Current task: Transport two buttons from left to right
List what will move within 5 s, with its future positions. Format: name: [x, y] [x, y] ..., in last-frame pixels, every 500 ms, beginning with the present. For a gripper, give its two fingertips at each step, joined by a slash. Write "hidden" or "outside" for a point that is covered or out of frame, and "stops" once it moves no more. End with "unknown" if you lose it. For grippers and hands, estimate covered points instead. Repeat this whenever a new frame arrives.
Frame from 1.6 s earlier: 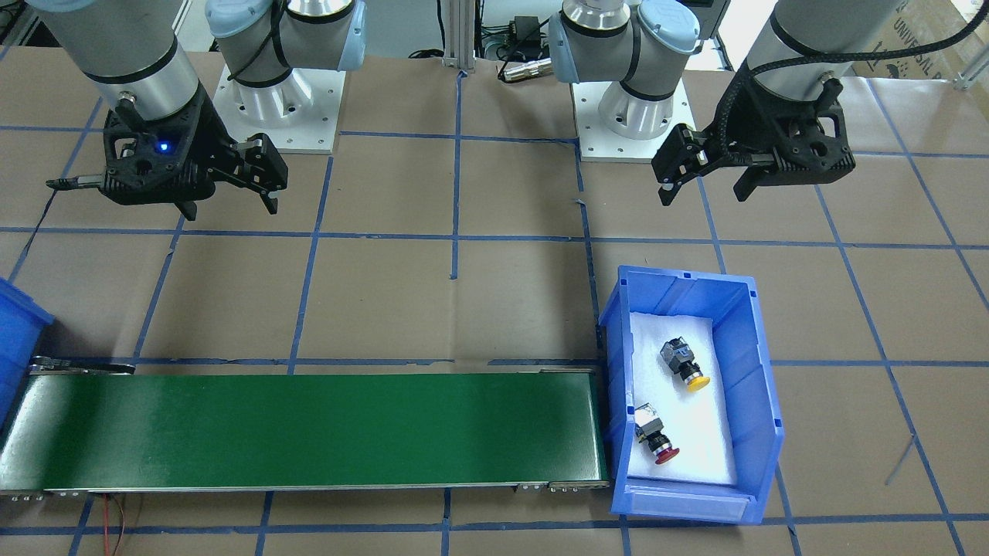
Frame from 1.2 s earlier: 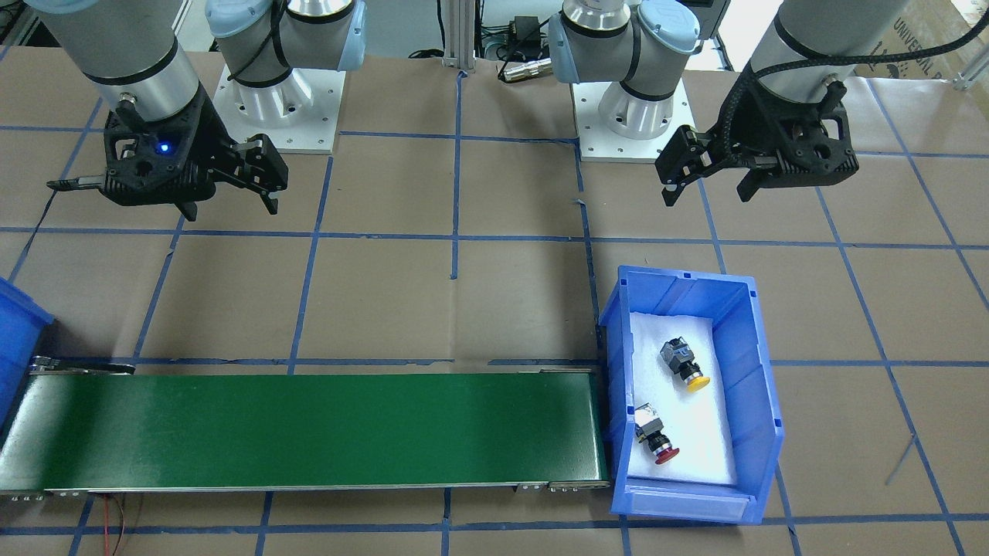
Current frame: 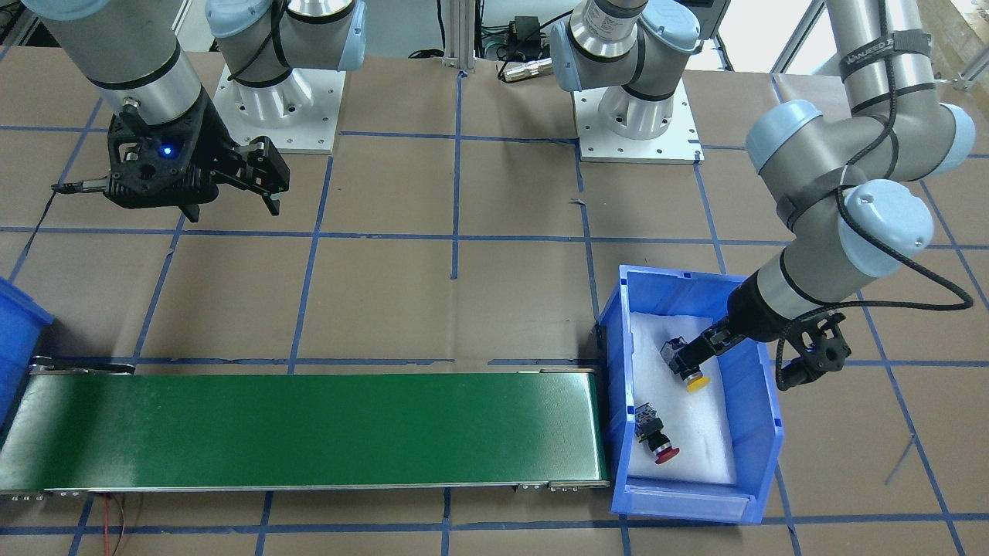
yellow push button: [685, 365] [685, 365] [685, 365] [688, 364] [699, 363] [706, 362] [652, 376] [598, 390] [571, 404] [561, 417] [552, 429]
robot's left gripper: [724, 337]/[682, 363] [693, 326]/[652, 354] [708, 344]/[665, 370] [693, 355]/[665, 371] [696, 365]/[679, 371] [710, 353]/[689, 357] [636, 361]/[613, 359] [598, 382]/[575, 379] [574, 403]/[551, 401] [569, 420]/[546, 418] [570, 416]/[540, 413]
robot's right gripper: [274, 211]/[200, 217] [276, 211]/[202, 218] [276, 211]/[202, 217] [276, 211]/[202, 217] [276, 211]/[202, 217] [276, 211]/[202, 217] [275, 211]/[201, 218] [266, 213]/[191, 218] [267, 211]/[192, 215] [277, 205]/[203, 200] [299, 198]/[226, 192]

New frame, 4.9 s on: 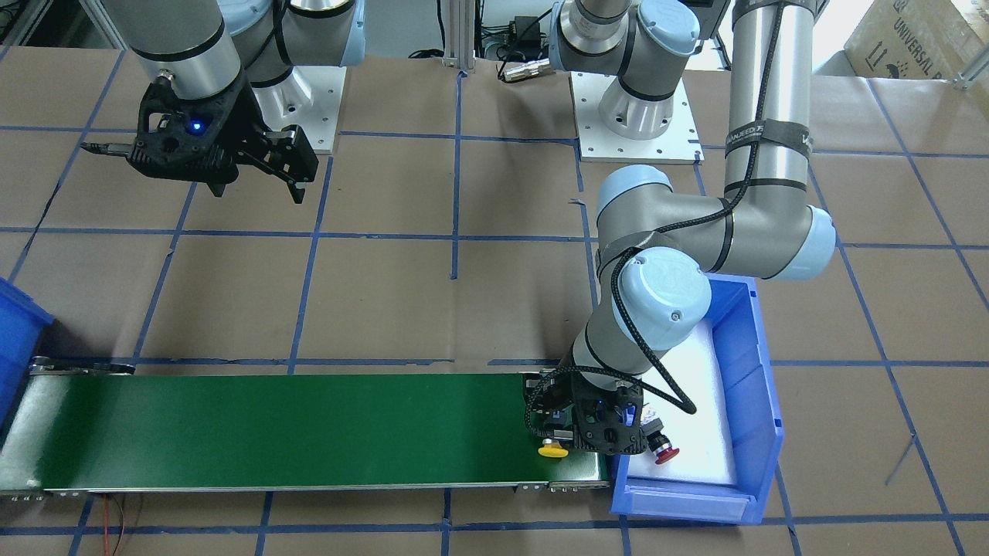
yellow push button: [553, 429] [544, 428] [535, 427] [524, 426] [513, 426] [502, 427] [492, 428] [482, 428] [472, 428] [461, 428] [451, 428]
red push button: [655, 434] [655, 434] [655, 434] [655, 434] [655, 434] [655, 434] [660, 433] [680, 430] [699, 427] [696, 420] [626, 405]
robot's left gripper: [569, 416]/[542, 414] [599, 400]/[538, 394] [703, 408]/[639, 412] [697, 421]/[643, 437] [700, 421]/[649, 441] [695, 416]/[651, 440] [675, 409]/[637, 431] [664, 415]/[635, 430] [669, 427]/[649, 435] [706, 401]/[683, 409] [619, 390]/[590, 393]

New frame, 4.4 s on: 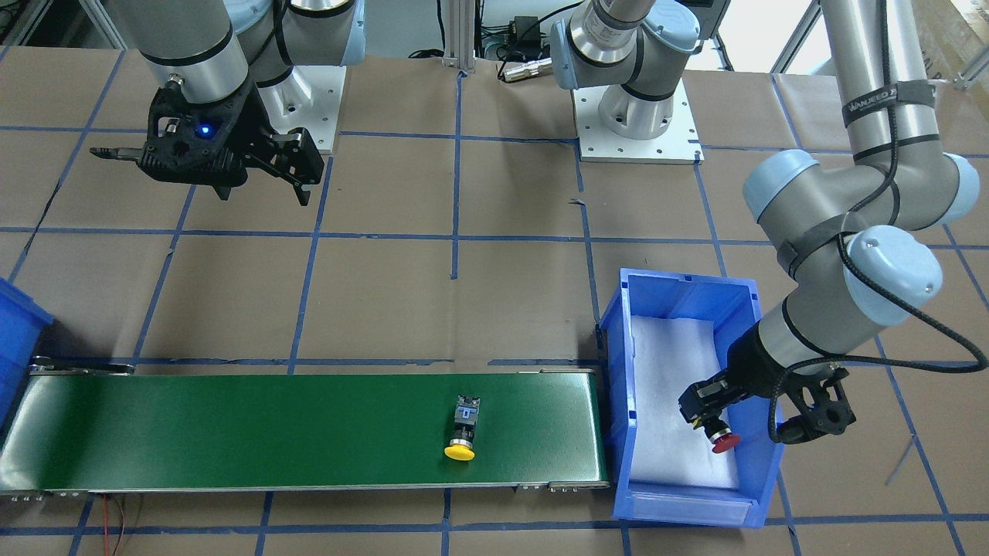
yellow push button: [464, 428] [454, 428] [444, 428] [434, 428] [424, 428] [415, 428] [405, 429] [396, 429] [385, 429] [375, 429] [365, 429]
red push button: [714, 425] [636, 406] [610, 410] [589, 415] [568, 421] [558, 422] [550, 422] [541, 422] [532, 422] [523, 422] [513, 422]
robot's left gripper: [702, 409]/[680, 417] [637, 389]/[609, 393] [564, 395]/[535, 394] [563, 406]/[535, 401] [574, 410]/[546, 406] [581, 410]/[544, 405] [662, 359]/[597, 355] [735, 223]/[666, 223] [718, 208]/[648, 204] [734, 207]/[665, 203] [735, 203]/[666, 202]
robot's right gripper: [304, 200]/[231, 195] [305, 201]/[233, 196] [306, 202]/[233, 197] [305, 202]/[232, 197] [299, 206]/[226, 203] [292, 212]/[217, 210] [292, 212]/[217, 210] [293, 212]/[219, 210] [292, 212]/[217, 210] [291, 211]/[216, 210] [296, 231]/[221, 232]

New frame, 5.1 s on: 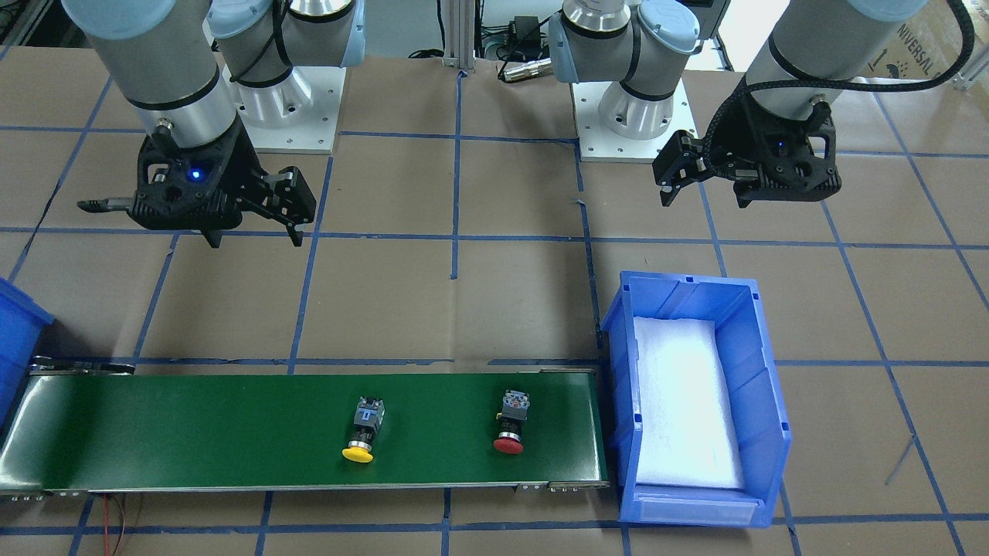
yellow push button: [363, 429] [354, 429] [344, 429] [335, 430] [325, 431] [316, 431] [307, 431] [298, 432] [288, 432] [270, 424] [222, 390]
red push button: [512, 422] [502, 422] [493, 422] [484, 422] [475, 422] [465, 423] [457, 423] [448, 423] [439, 423] [431, 423] [422, 423]
robot's right gripper: [297, 239]/[223, 240] [307, 320]/[231, 323] [309, 354]/[235, 357] [307, 368]/[230, 370] [312, 399]/[237, 401] [317, 422]/[246, 425] [321, 426]/[251, 428] [325, 438]/[258, 440] [325, 442]/[259, 444] [312, 444]/[268, 444] [285, 428]/[260, 429]

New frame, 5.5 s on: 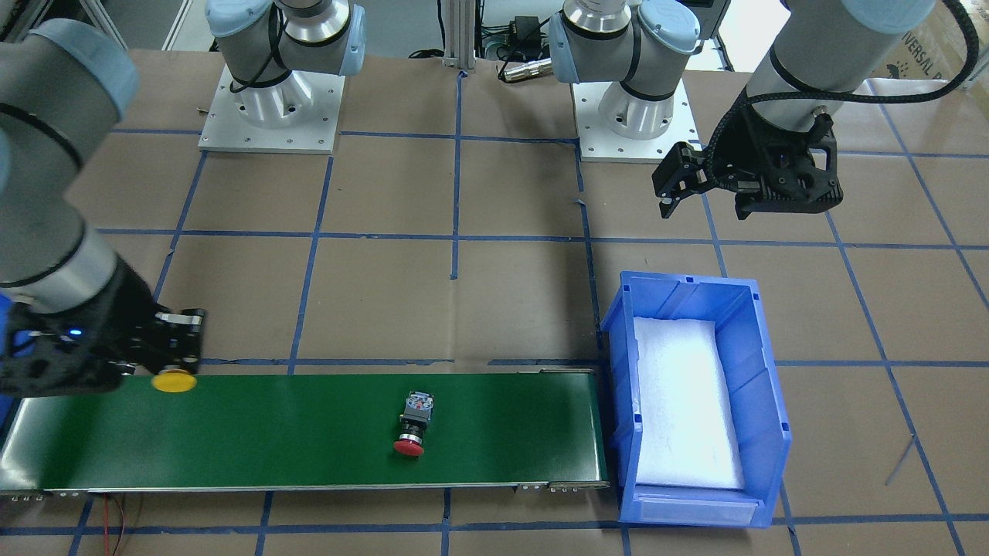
red push button: [414, 423] [405, 423] [397, 423] [388, 424] [378, 424] [369, 425] [359, 425] [348, 425] [338, 425] [327, 425] [317, 425]
robot's right gripper: [198, 369]/[169, 372] outside outside outside outside outside outside outside [117, 323]/[39, 319] [221, 336]/[146, 331] [251, 340]/[179, 333]

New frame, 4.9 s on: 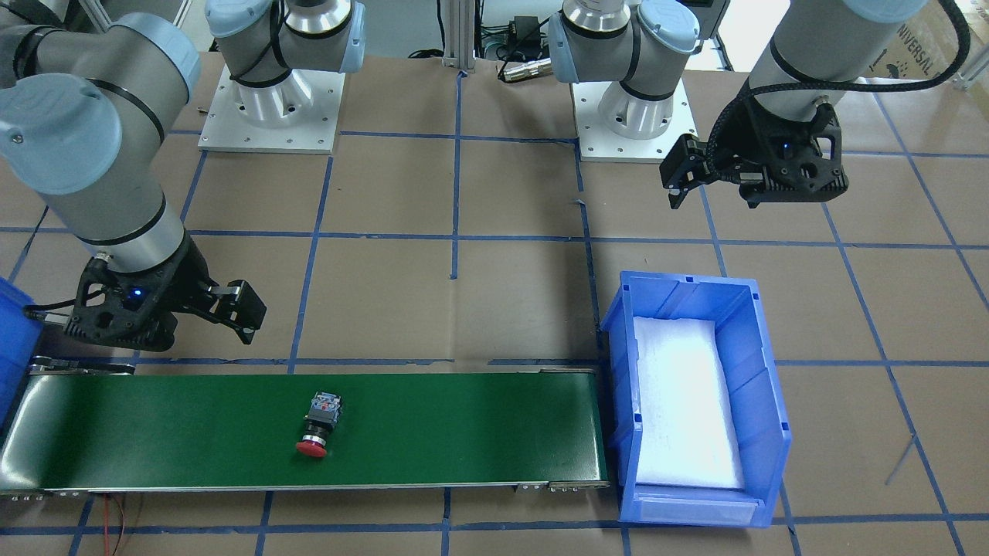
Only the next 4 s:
red push button: [318, 425] [308, 425] [298, 425] [288, 425] [277, 426] [266, 425] [248, 412] [229, 398] [212, 385]
robot's right gripper: [246, 339]/[174, 331] [263, 357]/[192, 350] [269, 382]/[200, 374] [272, 387]/[205, 380] [280, 397]/[214, 391] [283, 419]/[218, 413] [288, 431]/[225, 426] [277, 429]/[246, 427] [222, 384]/[191, 383]

